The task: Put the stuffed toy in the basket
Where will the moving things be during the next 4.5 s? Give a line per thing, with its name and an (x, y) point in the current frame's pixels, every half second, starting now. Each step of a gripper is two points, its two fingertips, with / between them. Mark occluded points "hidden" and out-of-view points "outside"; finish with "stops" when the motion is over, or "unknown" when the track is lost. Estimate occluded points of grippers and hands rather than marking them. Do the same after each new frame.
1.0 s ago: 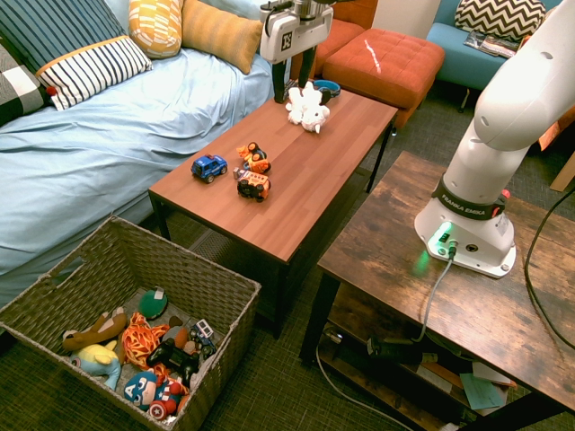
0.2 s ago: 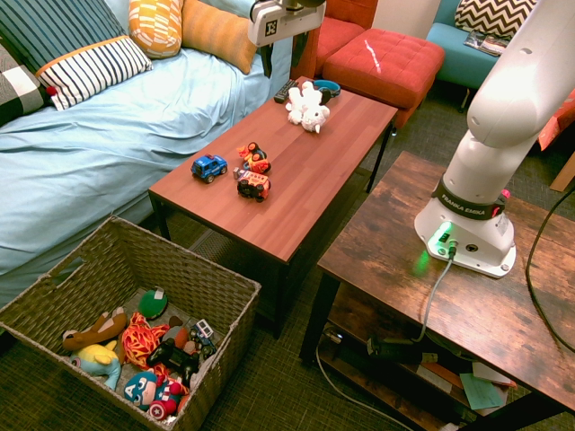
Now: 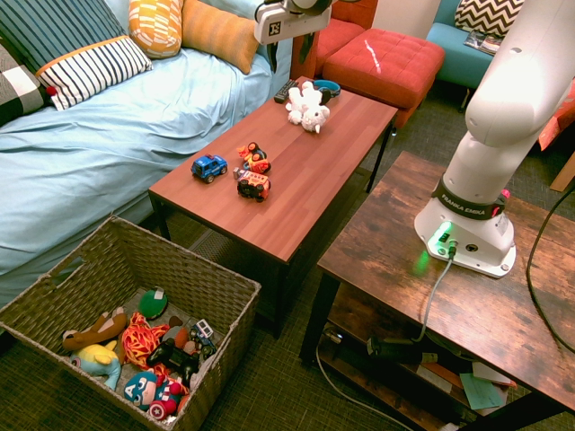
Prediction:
white stuffed animal: (307, 108) (307, 108) (307, 108) (307, 108) (307, 108) (306, 108) (286, 94) (242, 61) (174, 77) (141, 181)
gripper: (300, 63)/(275, 70) (316, 73)/(293, 77) (324, 97)/(302, 100) (324, 111)/(302, 114) (320, 114)/(299, 116) (318, 120)/(305, 121) (300, 105)/(297, 106) (255, 63)/(252, 64) (179, 90)/(174, 91) (141, 190)/(137, 193)

